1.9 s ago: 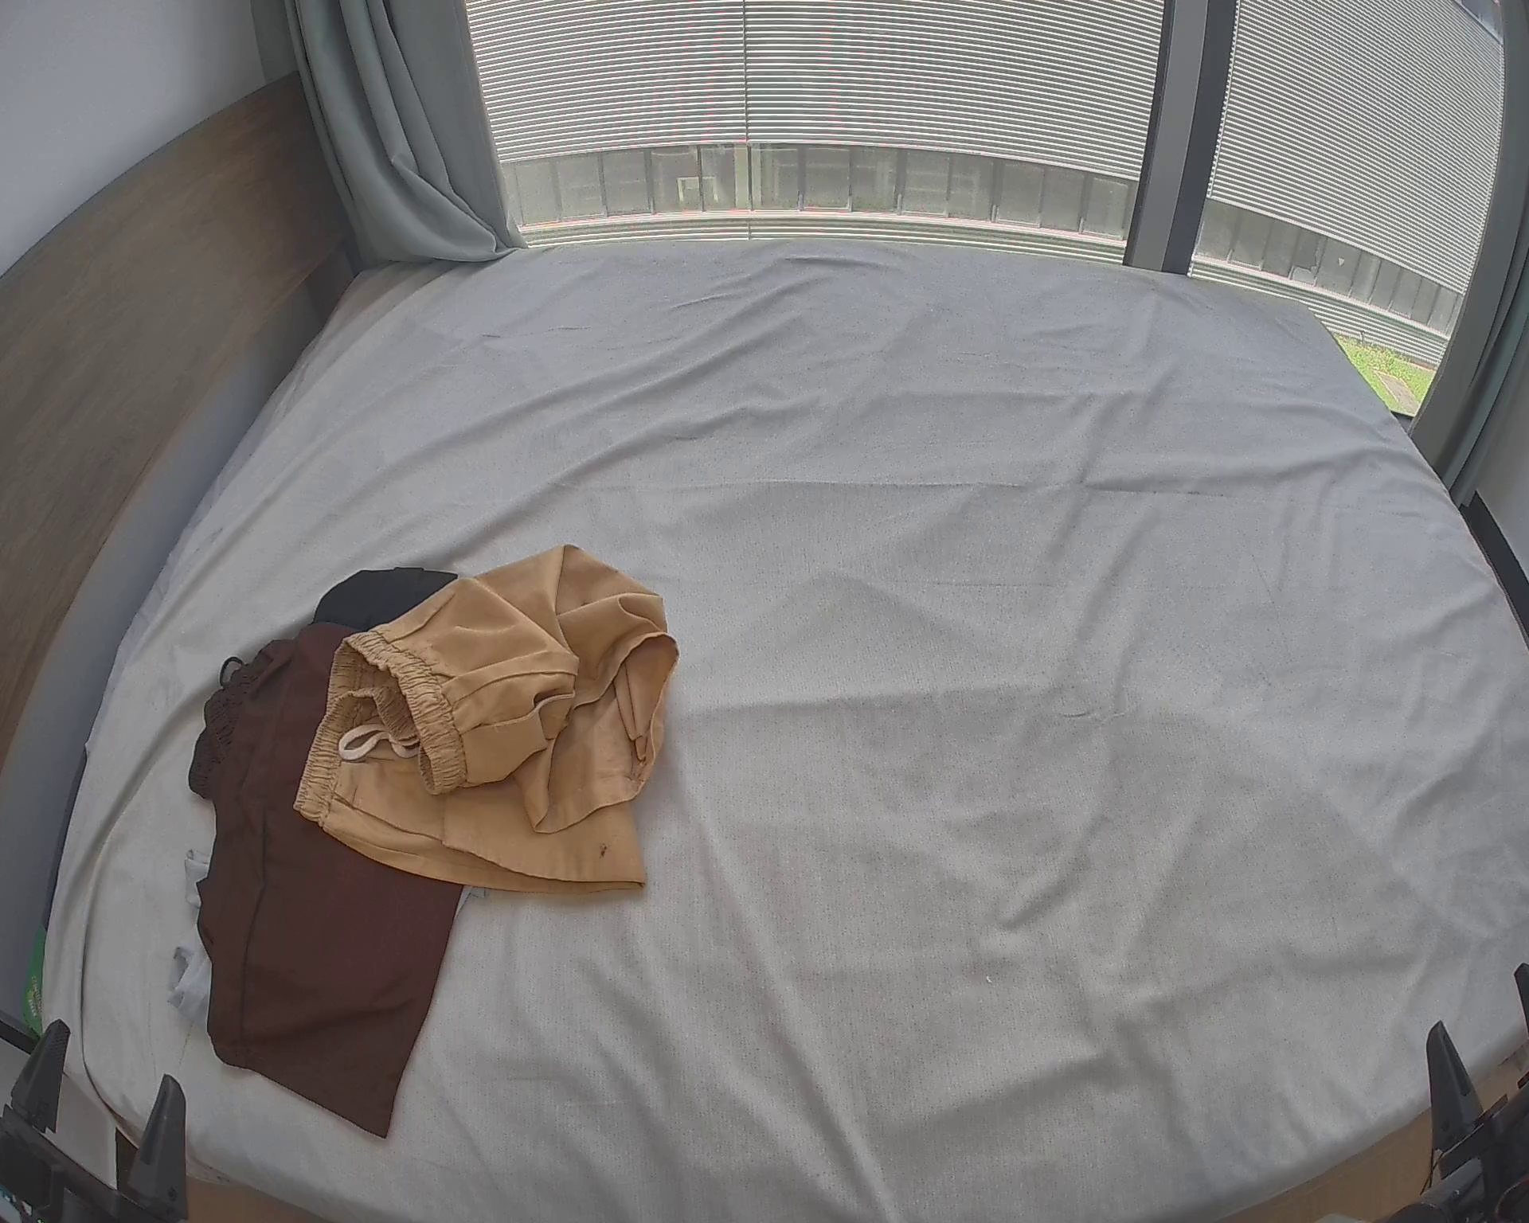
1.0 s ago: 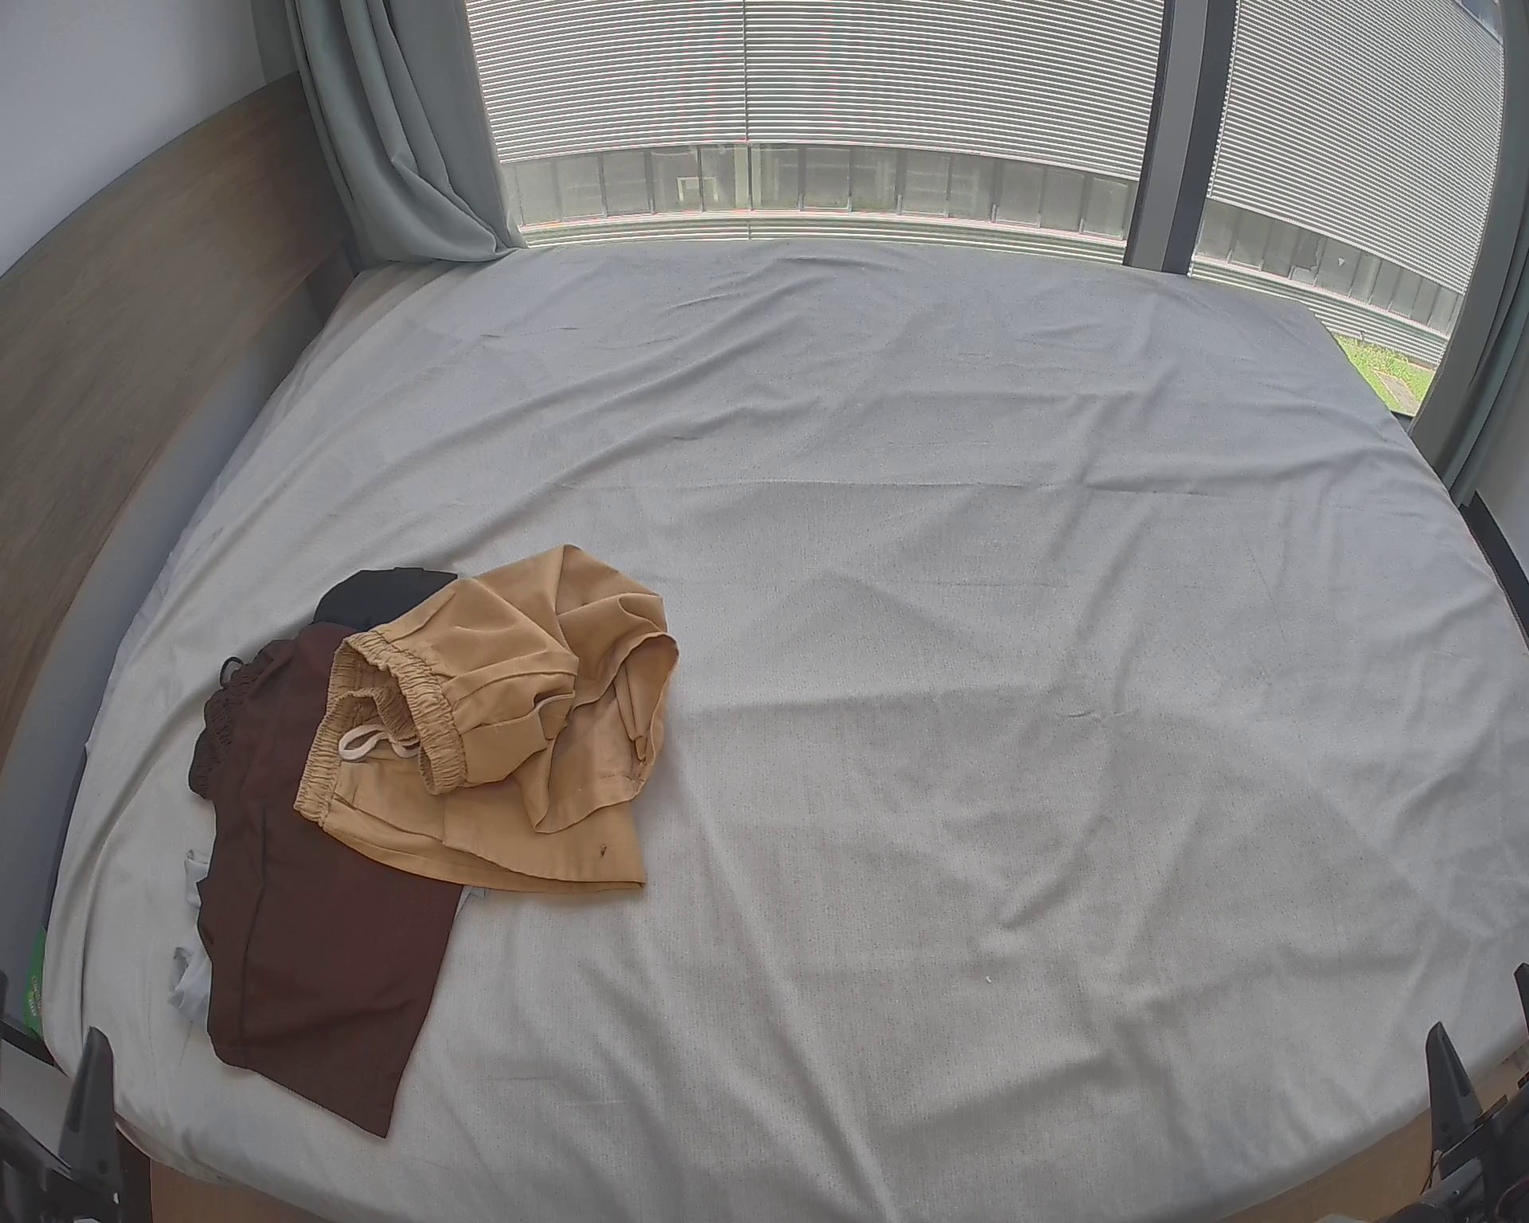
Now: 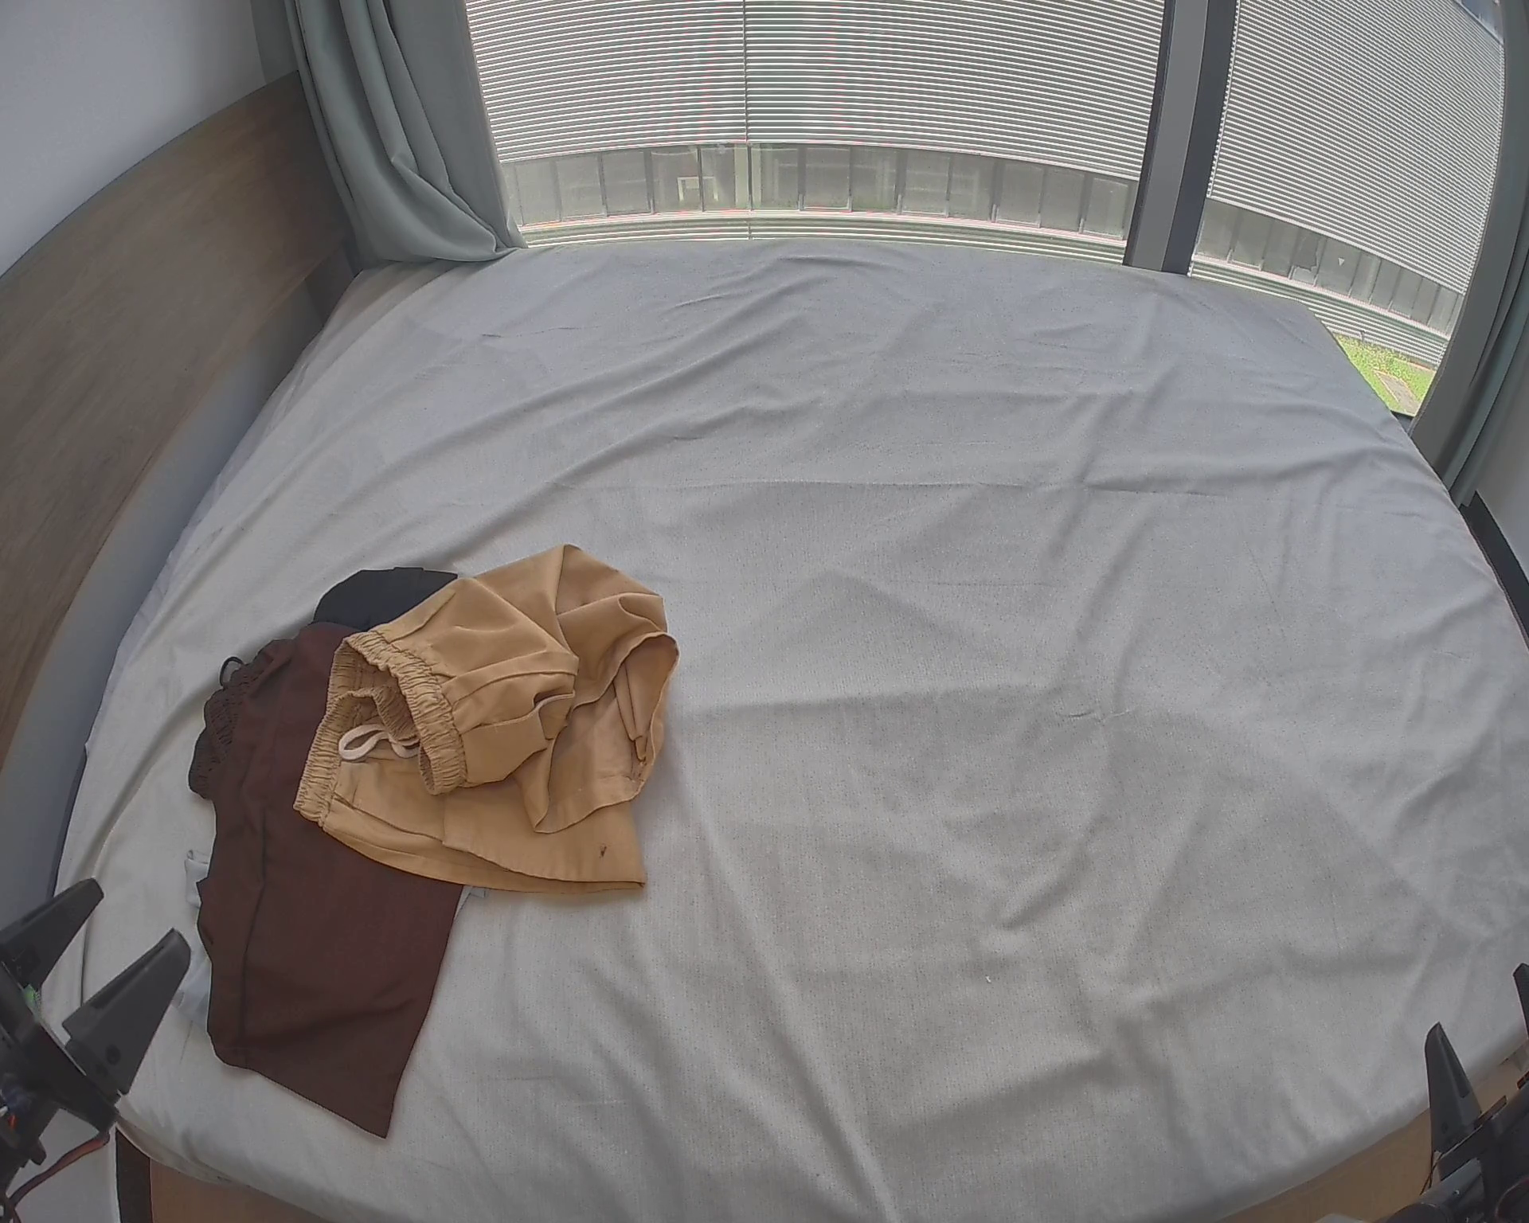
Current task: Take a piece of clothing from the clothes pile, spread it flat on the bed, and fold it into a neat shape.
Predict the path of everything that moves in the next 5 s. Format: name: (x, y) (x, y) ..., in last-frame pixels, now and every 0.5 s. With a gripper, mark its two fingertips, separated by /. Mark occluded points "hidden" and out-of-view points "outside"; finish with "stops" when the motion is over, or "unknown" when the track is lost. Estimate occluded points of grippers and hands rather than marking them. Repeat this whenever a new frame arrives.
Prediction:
robot's left gripper: (98, 889)/(179, 943) (181, 850)/(270, 884) (254, 820)/(332, 841) (306, 747)/(386, 755) (355, 755)/(433, 752) (384, 741)/(460, 733) (406, 738)/(480, 728) (441, 730)/(512, 712) (455, 723)/(523, 705) (485, 724)/(496, 721) (481, 714)/(485, 713)

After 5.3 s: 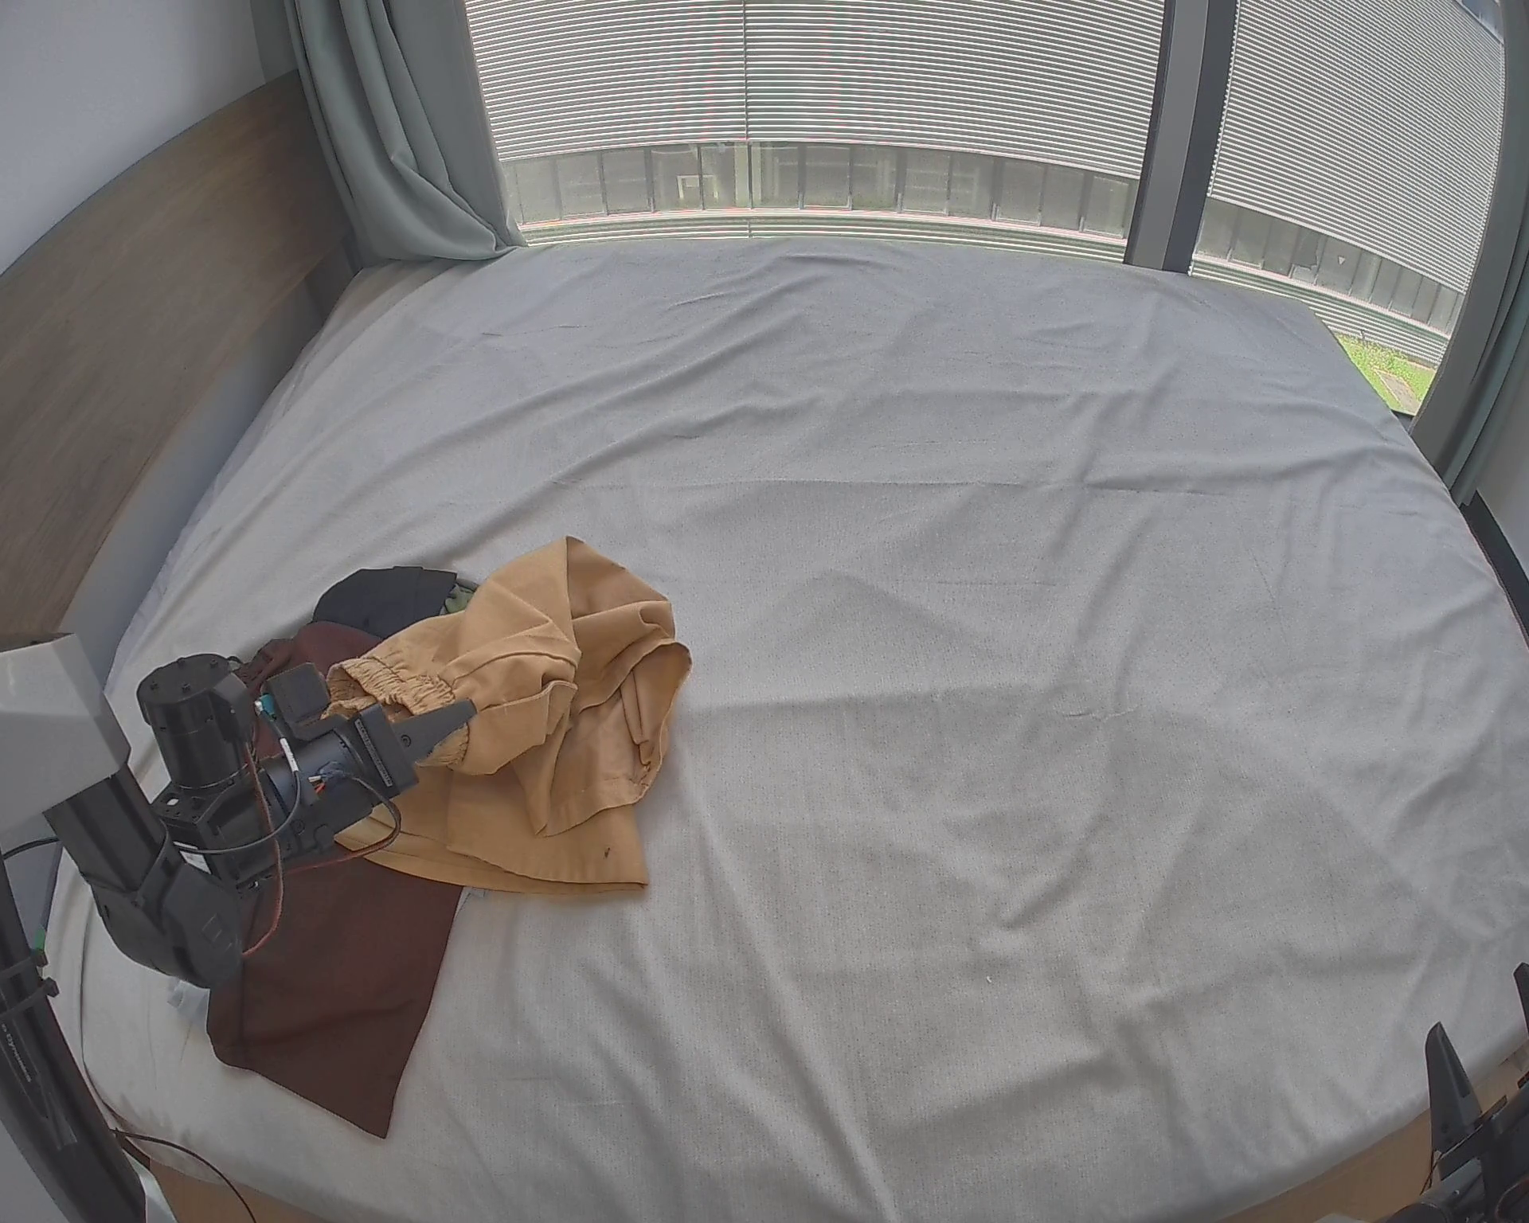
tan drawstring shorts: (514, 729) (526, 726) (530, 724) (547, 724) (571, 729) (619, 731) (686, 741) (729, 743) (773, 745) (906, 782) (1071, 827)
robot's left gripper: (471, 714)/(474, 712) (458, 713)/(462, 711) (456, 688)/(459, 686) (511, 671)/(515, 669) (574, 676)/(579, 674) (660, 638)/(666, 635) (771, 567)/(778, 562) (876, 580)/(883, 574) (1003, 644)/(1011, 640) (1156, 679)/(1164, 674) (1318, 476)/(1325, 466)

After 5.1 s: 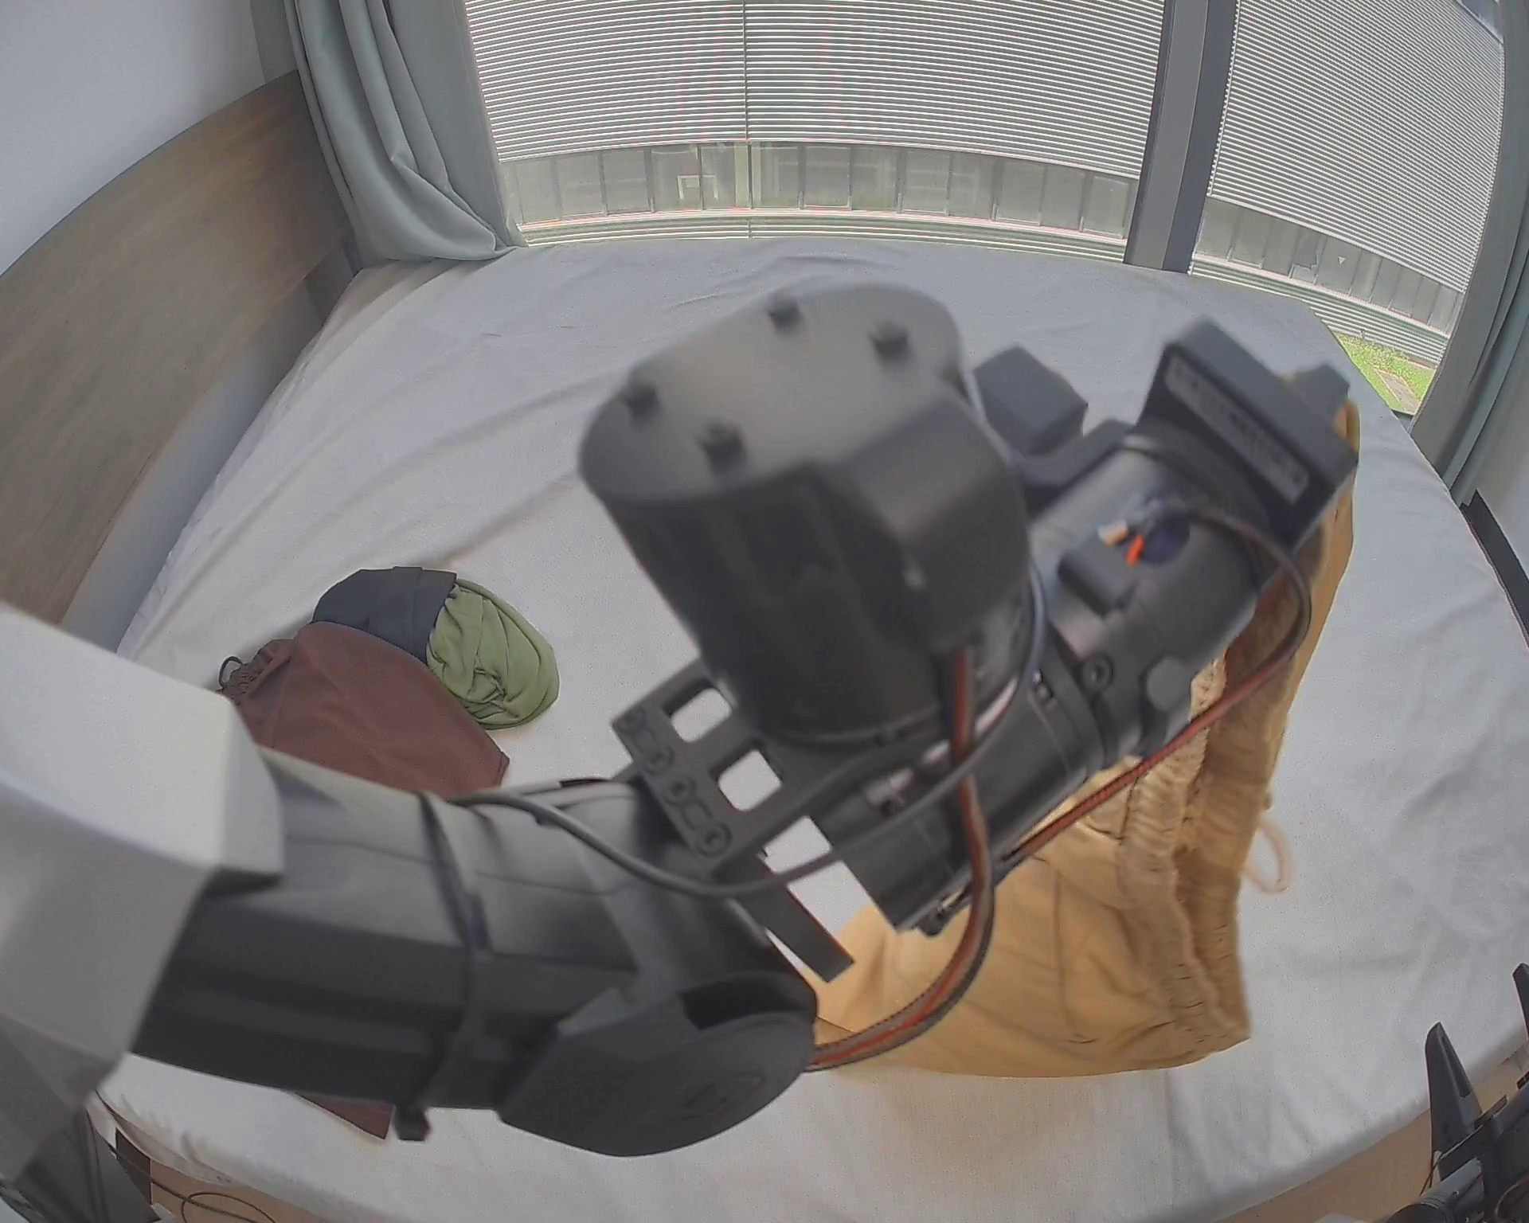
tan drawstring shorts: (1104, 836) (1077, 836) (979, 865) (956, 868) (926, 876) (889, 891) (851, 907) (840, 909) stops
robot's left gripper: (1330, 387)/(1336, 375) (1178, 519)/(1186, 510) (945, 640)/(951, 635) (880, 722)/(886, 719) (761, 721)/(765, 720) (674, 756)/(679, 757) (604, 789)/(608, 792) (580, 798)/(584, 800) (564, 785)/(568, 787) stops
robot's right gripper: (1437, 1026)/(1519, 968) (1437, 1025)/(1519, 968) (1437, 1025)/(1519, 968) (1437, 1025)/(1519, 968) (1438, 1025)/(1519, 967) (1437, 1025)/(1519, 967) (1437, 1025)/(1519, 967) (1438, 1025)/(1520, 967) (1435, 1028)/(1518, 967) (1516, 938)/outside (1477, 867)/outside

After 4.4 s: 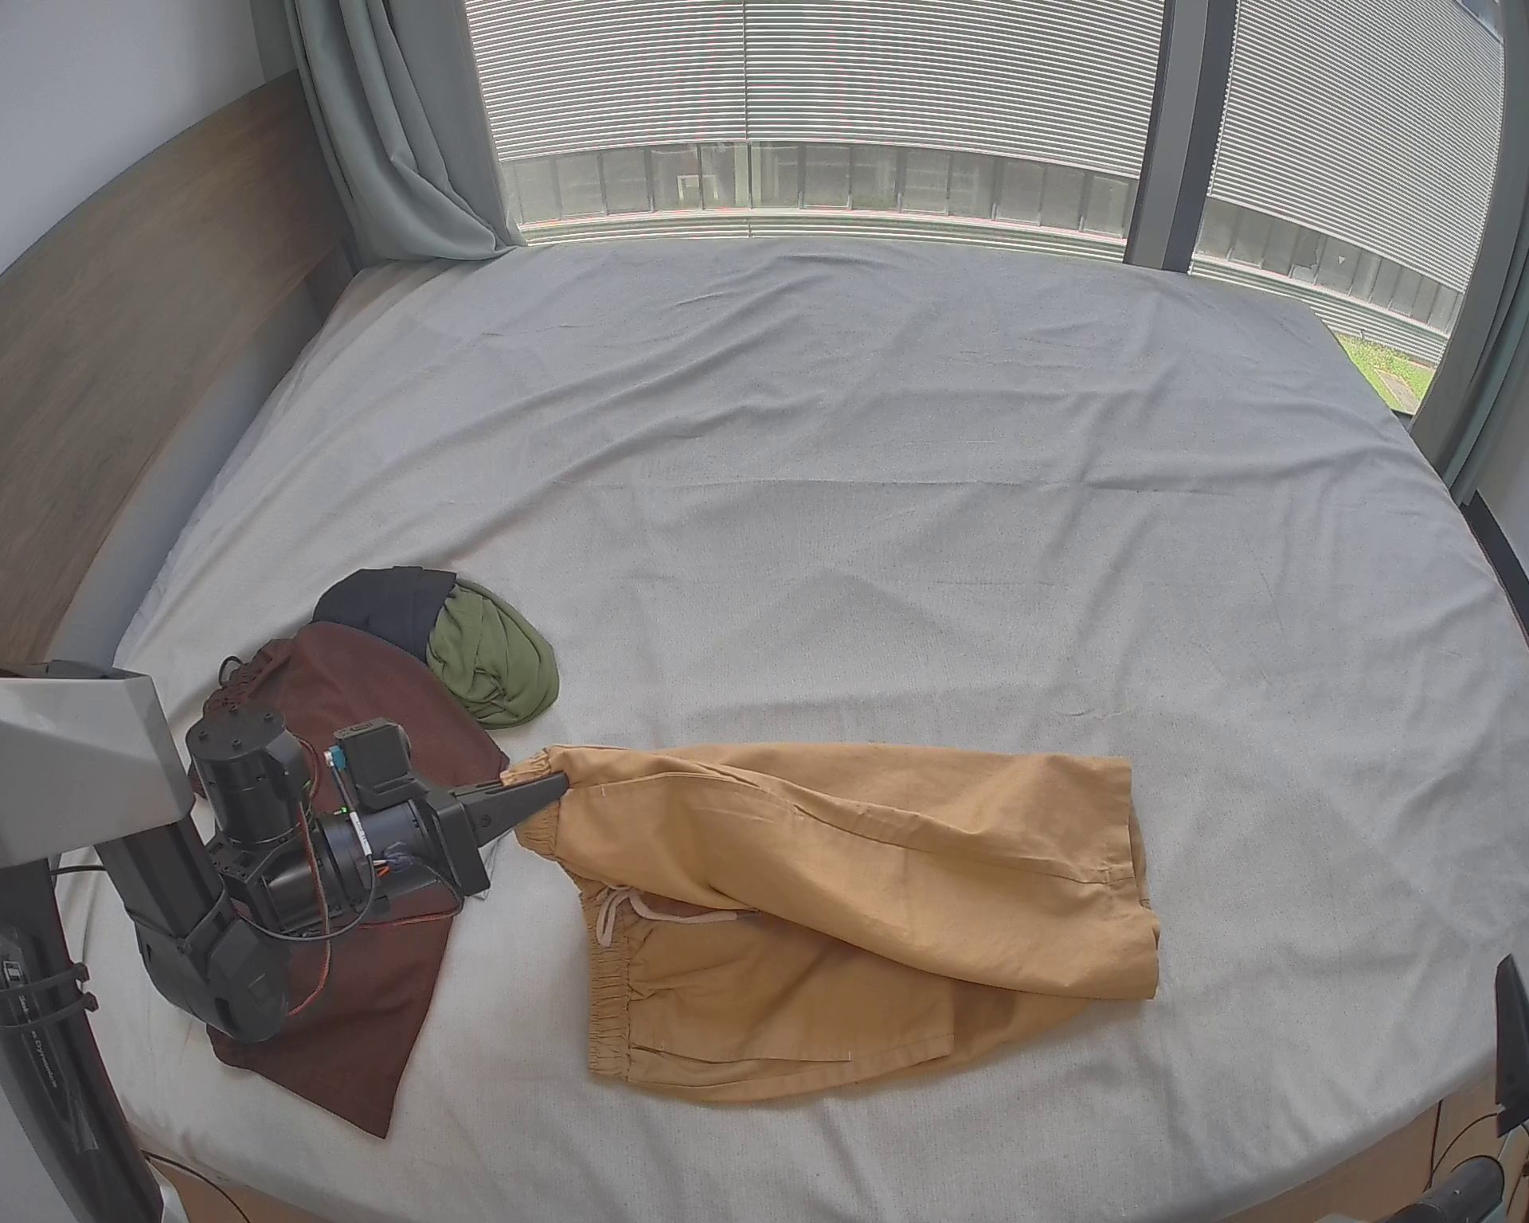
robot's right gripper: (1507, 958)/outside (1489, 880)/outside (1407, 870)/(1477, 817) (1332, 886)/(1400, 836) (1275, 830)/(1336, 796) (1229, 796)/(1280, 787) (1175, 802)/(1227, 803) (1133, 808)/(1185, 817) (1112, 838)/(1165, 847) (1085, 856)/(1137, 867) (1054, 865)/(1106, 871)

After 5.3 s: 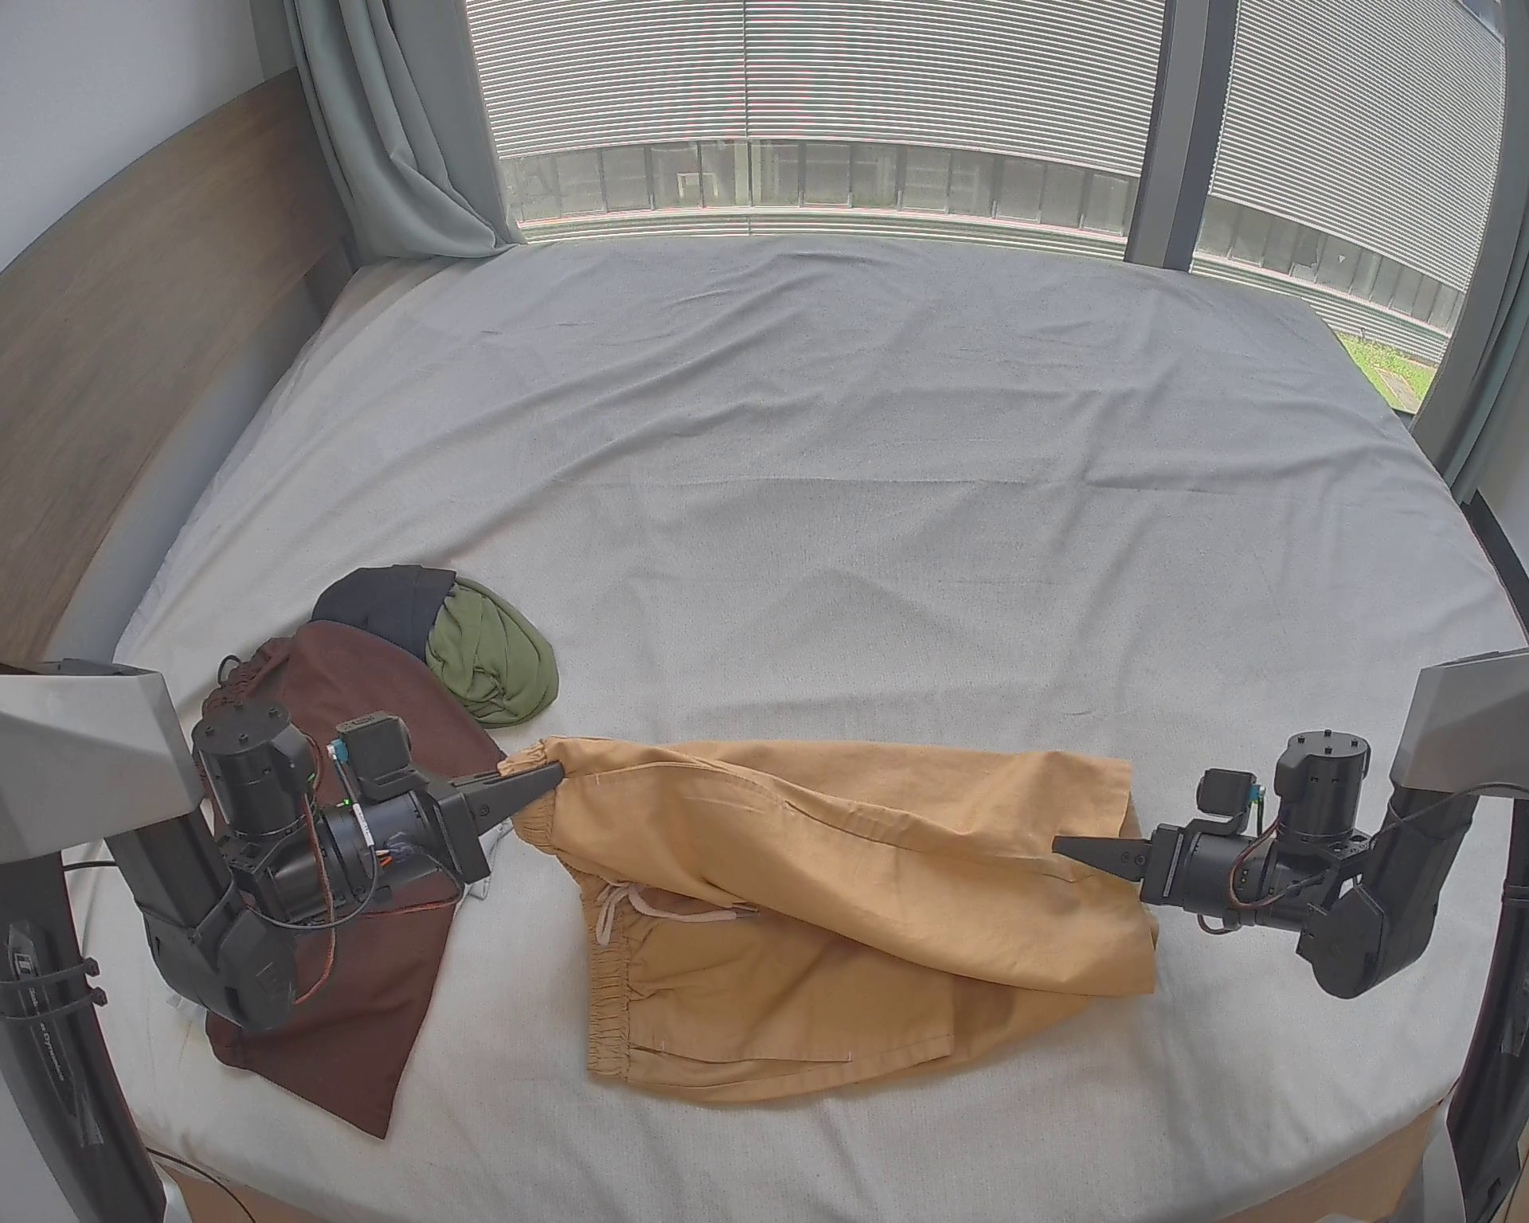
tan drawstring shorts: (834, 905) (834, 904) (836, 903) (834, 903) (834, 903) (834, 903) (834, 903) (834, 903) (826, 892) (816, 875) (809, 853)
robot's left gripper: (555, 771)/(559, 773) (555, 770)/(559, 772) (545, 763)/(549, 765) (547, 765)/(551, 767) (549, 764)/(553, 766) (551, 766)/(555, 767) (551, 766)/(555, 768) (551, 765)/(555, 767) (547, 746)/(551, 747) (532, 699)/(536, 701) (519, 659)/(523, 661)
robot's right gripper: (1056, 839)/(1092, 844) (1087, 856)/(1089, 857) (1120, 822)/(1122, 822) (1098, 834)/(1119, 838) (1066, 861)/(1100, 861) (1040, 892)/(1077, 870) (1040, 887)/(1075, 861) (1058, 872)/(1060, 871) (1049, 830)/(1051, 827) (1057, 783)/(1059, 780) (1067, 749)/(1069, 746)

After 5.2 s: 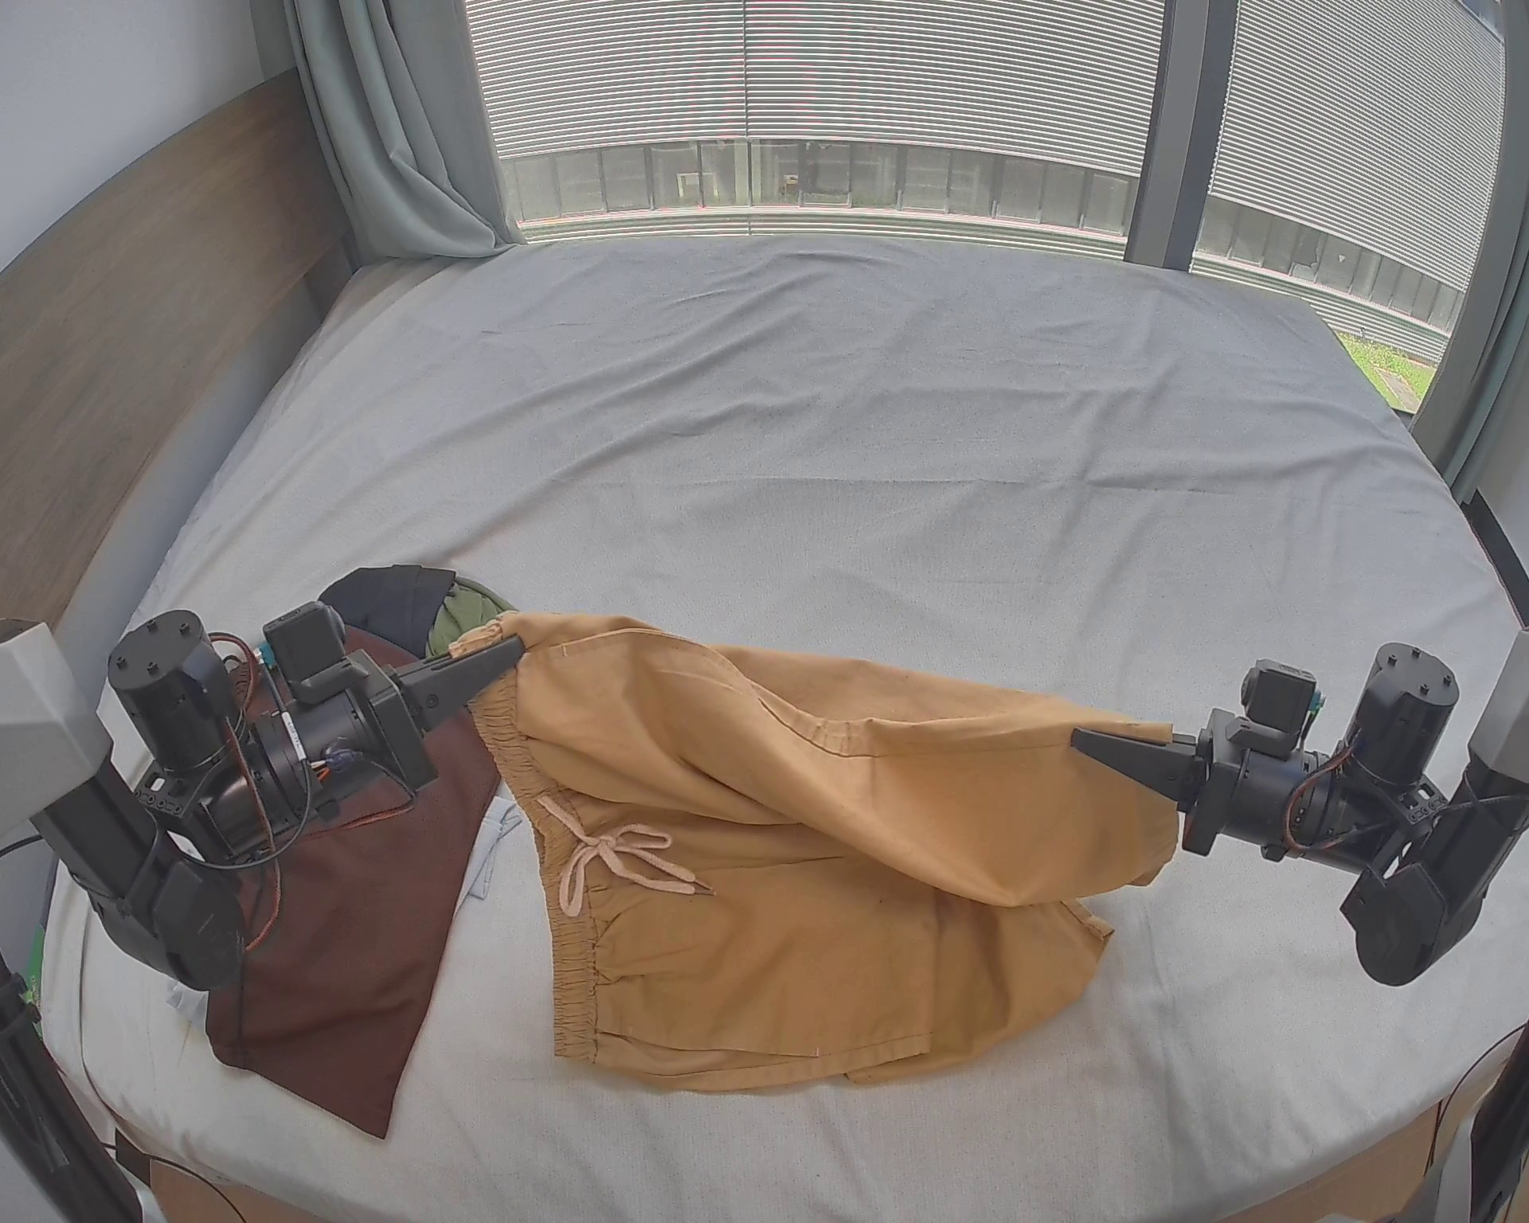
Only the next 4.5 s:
tan drawstring shorts: (807, 843) (809, 818) (812, 794) (815, 779) (818, 772) stops
robot's left gripper: (515, 647)/(519, 648) (503, 614)/(507, 616) (489, 574)/(492, 576) (475, 561)/(479, 563) (461, 562)/(464, 564) (455, 571)/(459, 573) (455, 577)/(458, 579) (456, 582)/(460, 584) (463, 594)/(467, 595) (462, 599)/(465, 600)
robot's right gripper: (1076, 732)/(1078, 729) (1099, 684)/(1100, 681) (1121, 625)/(1122, 622) (1146, 569)/(1147, 567) (1168, 548)/(1169, 547) (1187, 532)/(1187, 532) (1194, 526)/(1195, 525) (1200, 527)/(1201, 527) (1203, 529)/(1204, 528) (1202, 539)/(1203, 539)

